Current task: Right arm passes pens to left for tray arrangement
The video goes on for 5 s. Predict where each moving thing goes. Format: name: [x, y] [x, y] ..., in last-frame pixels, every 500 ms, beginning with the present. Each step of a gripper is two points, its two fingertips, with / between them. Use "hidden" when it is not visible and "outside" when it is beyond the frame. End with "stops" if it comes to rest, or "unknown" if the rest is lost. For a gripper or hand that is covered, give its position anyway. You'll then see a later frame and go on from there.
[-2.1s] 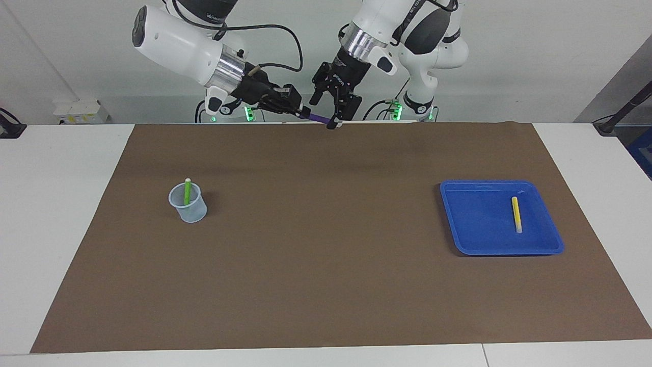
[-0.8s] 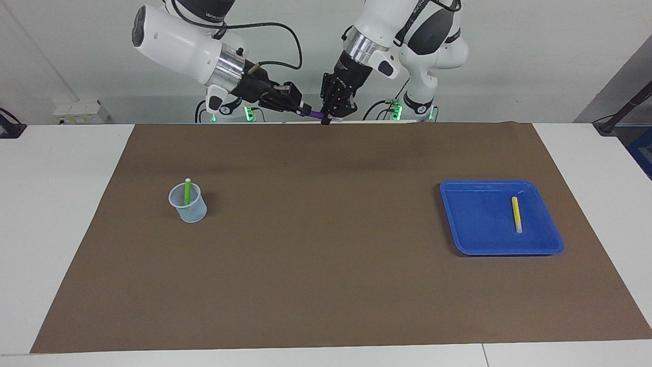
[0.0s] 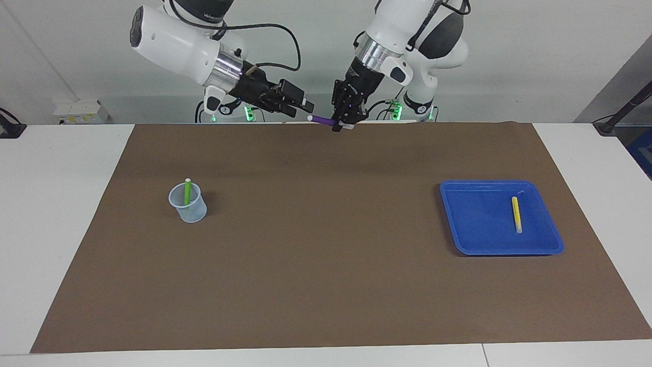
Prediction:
purple pen: [330, 122] [365, 140] [426, 138] [467, 153] [500, 171] [507, 191] [500, 204] [494, 210] stops
robot's left gripper: [335, 129]/[332, 125] [371, 149]/[369, 145] [429, 148]/[431, 144] [475, 151]/[478, 149] [501, 179]/[506, 178] [506, 198]/[511, 198] [496, 212]/[501, 212] [491, 216]/[496, 216] [490, 214]/[495, 214] [482, 211]/[506, 212] [495, 198]/[518, 191]
robot's right gripper: [297, 114]/[312, 110] [284, 118]/[306, 110] [250, 139]/[279, 129] [221, 149]/[253, 141] [203, 155]/[236, 148] [186, 161]/[218, 154] [179, 161]/[211, 154] [173, 161]/[206, 155] [175, 163]/[206, 156] [177, 168]/[208, 162] [174, 174]/[205, 168]

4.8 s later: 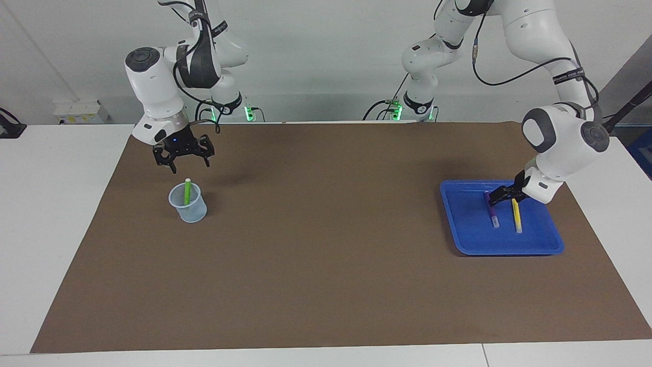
green pen: [187, 198] [187, 198] [187, 198] [187, 198] [187, 198] [189, 198] [189, 197] [187, 192] [184, 185] [187, 174] [202, 166]
robot's left gripper: [492, 204]/[516, 200] [474, 190]/[495, 177] [451, 176]/[468, 161] [424, 155]/[434, 137] [401, 133]/[406, 115] [404, 135]/[407, 115] [403, 134]/[405, 113] [401, 134]/[404, 113] [402, 134]/[405, 113] [414, 139]/[414, 118] [410, 145]/[408, 124]
robot's right gripper: [176, 172]/[207, 166] [174, 182]/[202, 177] [176, 184]/[200, 180] [178, 185]/[200, 181] [180, 185]/[199, 182] [184, 185]/[193, 183] [185, 185]/[191, 184] [181, 177]/[187, 176] [177, 171]/[184, 170] [172, 158]/[179, 156] [192, 150]/[198, 148]

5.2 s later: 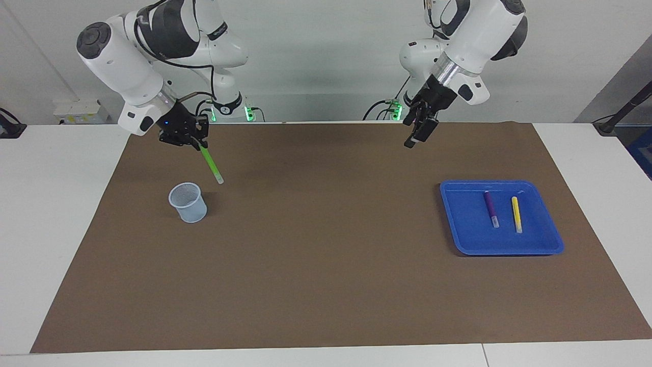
green pen: [211, 164] [237, 155] [266, 143] [292, 128] [304, 120] [306, 117] [305, 115] [306, 115] [308, 116] [317, 120] [344, 133]
robot's left gripper: [408, 145]/[406, 125] [386, 148]/[387, 129] [362, 151]/[360, 131] [329, 141]/[325, 120] [298, 120]/[298, 104] [297, 121]/[298, 110] [300, 119]/[301, 109] [301, 119]/[302, 115] [304, 120]/[304, 116] [309, 121]/[310, 117] [334, 136]/[334, 132]
robot's right gripper: [200, 148]/[206, 146] [222, 142]/[228, 139] [255, 129]/[259, 125] [275, 118]/[278, 113] [286, 111]/[289, 106] [288, 109]/[291, 104] [288, 108]/[291, 102] [289, 107]/[292, 101] [291, 108]/[294, 102] [296, 109]/[299, 103] [281, 116]/[295, 90]

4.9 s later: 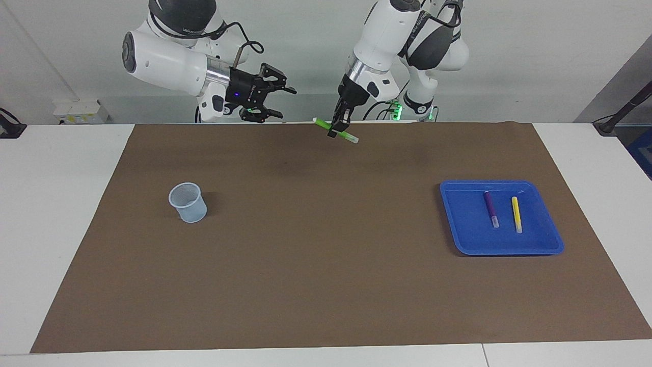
green pen: [336, 131] [381, 144] [436, 158] [474, 176] [483, 204] [477, 214] [474, 215] stops
robot's left gripper: [331, 135]/[332, 131] [375, 148]/[377, 144] [430, 161]/[432, 157] [468, 176]/[473, 174] [478, 202]/[484, 202] [473, 213]/[478, 213] [469, 213]/[475, 213] [465, 213]/[480, 212] [477, 195]/[505, 192] [486, 160]/[516, 156] [496, 140]/[526, 135]
robot's right gripper: [283, 114]/[295, 93] [279, 117]/[295, 88] [262, 125]/[281, 98] [212, 140]/[240, 121] [186, 142]/[219, 129] [158, 142]/[194, 134] [135, 135]/[173, 130] [132, 133]/[170, 131] [141, 132]/[179, 131] [142, 133]/[180, 132] [135, 132]/[173, 133]

